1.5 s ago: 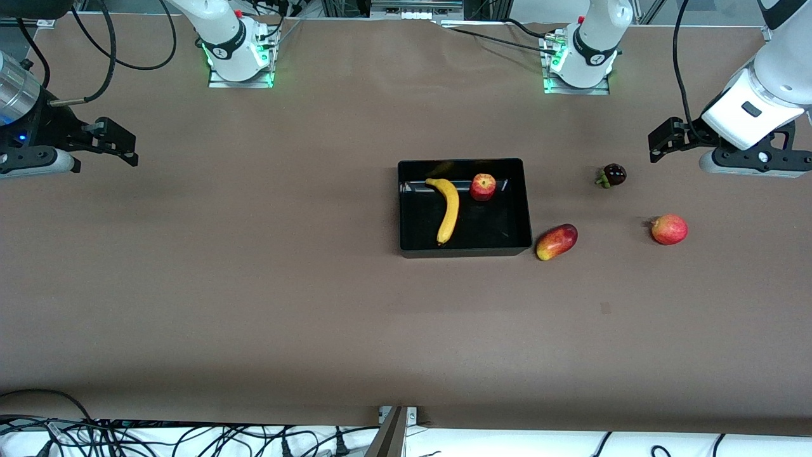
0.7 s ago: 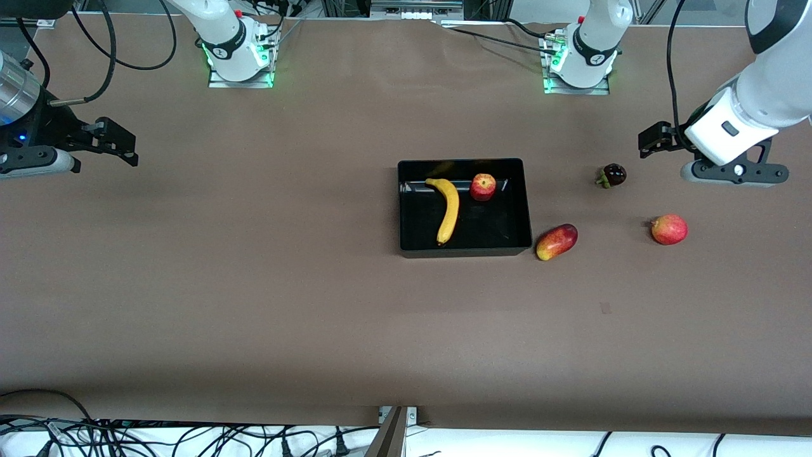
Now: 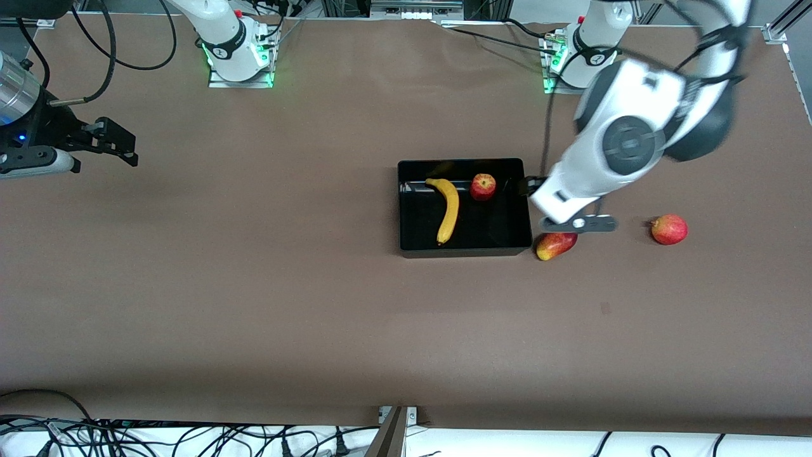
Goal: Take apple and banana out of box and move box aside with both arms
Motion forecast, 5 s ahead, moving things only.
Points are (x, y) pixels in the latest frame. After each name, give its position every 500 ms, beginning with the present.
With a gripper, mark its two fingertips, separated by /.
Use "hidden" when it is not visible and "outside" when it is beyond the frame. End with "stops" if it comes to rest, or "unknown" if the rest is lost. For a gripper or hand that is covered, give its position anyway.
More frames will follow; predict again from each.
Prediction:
red apple: (483, 187) hidden hidden hidden hidden hidden hidden (586, 197) hidden (589, 196) (589, 196)
robot's left gripper: (531, 192)/(573, 191) (475, 192)/(509, 190) (467, 188)/(499, 186) (465, 190)/(496, 187) (474, 191)/(499, 189) (545, 198)/(573, 199) (567, 196)/(592, 200) (573, 198)/(604, 203) (565, 199)/(602, 205) (491, 203)/(527, 206) (425, 204)/(459, 204)

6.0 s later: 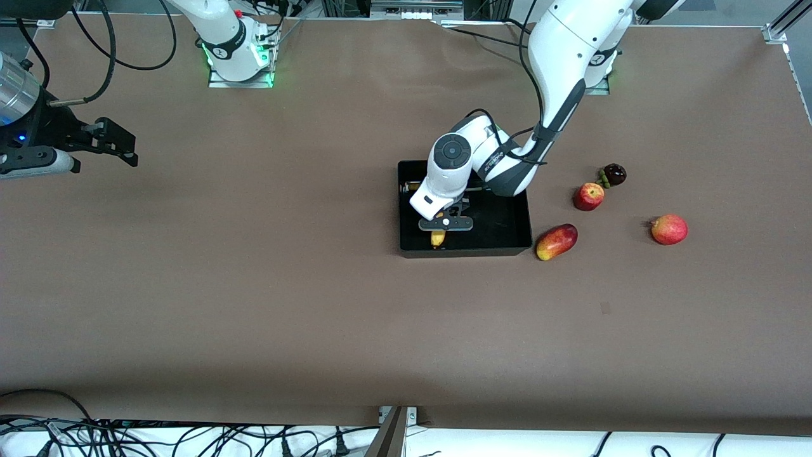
yellow banana: (436, 211) (471, 213) (553, 226) (612, 246) (625, 256) (623, 257) stops
black box: (464, 208) (464, 210) (464, 211) (464, 211) (464, 211) (464, 211) (464, 211) (464, 211) (464, 211) (456, 214) (444, 219)
robot's left gripper: (434, 213)/(445, 213) (465, 213)/(478, 212) (550, 228)/(565, 231) (616, 254)/(628, 261) (617, 259)/(635, 270) (605, 245)/(639, 265) (636, 202)/(680, 217) (656, 192)/(710, 199) (673, 187)/(723, 190) (663, 172)/(715, 177) (666, 174)/(718, 178)
robot's right gripper: (80, 168)/(133, 162) (80, 168)/(133, 162) (80, 168)/(133, 162) (80, 168)/(133, 162) (80, 168)/(133, 162) (80, 168)/(133, 162) (105, 182)/(155, 174) (238, 203)/(278, 185) (356, 213)/(391, 200) (389, 212)/(419, 202) (397, 217)/(401, 216)

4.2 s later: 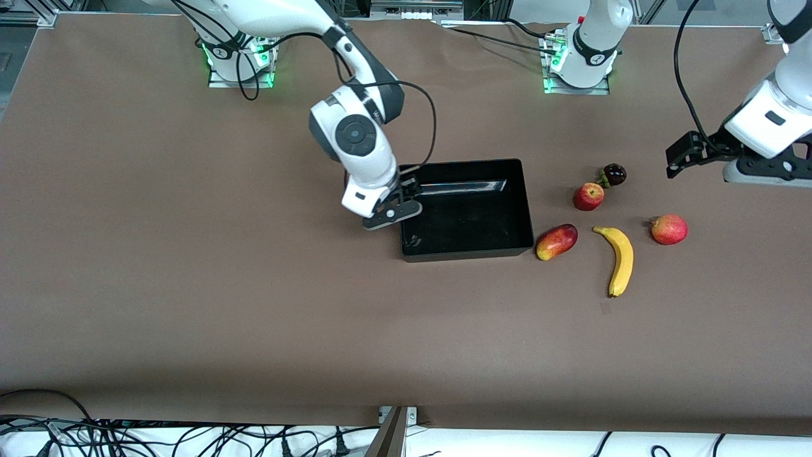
black box: (464, 211) (451, 216) (439, 221) (422, 226) (354, 229) (285, 232) (236, 232) stops
robot's right gripper: (377, 210)/(410, 199) (394, 213)/(413, 207) (391, 223)/(393, 222) (354, 236)/(356, 235) (238, 258)/(240, 258) (165, 251)/(167, 251) (175, 241)/(177, 241) (180, 232)/(182, 232) (173, 233)/(184, 232) (134, 239)/(171, 232) (102, 200)/(147, 190)

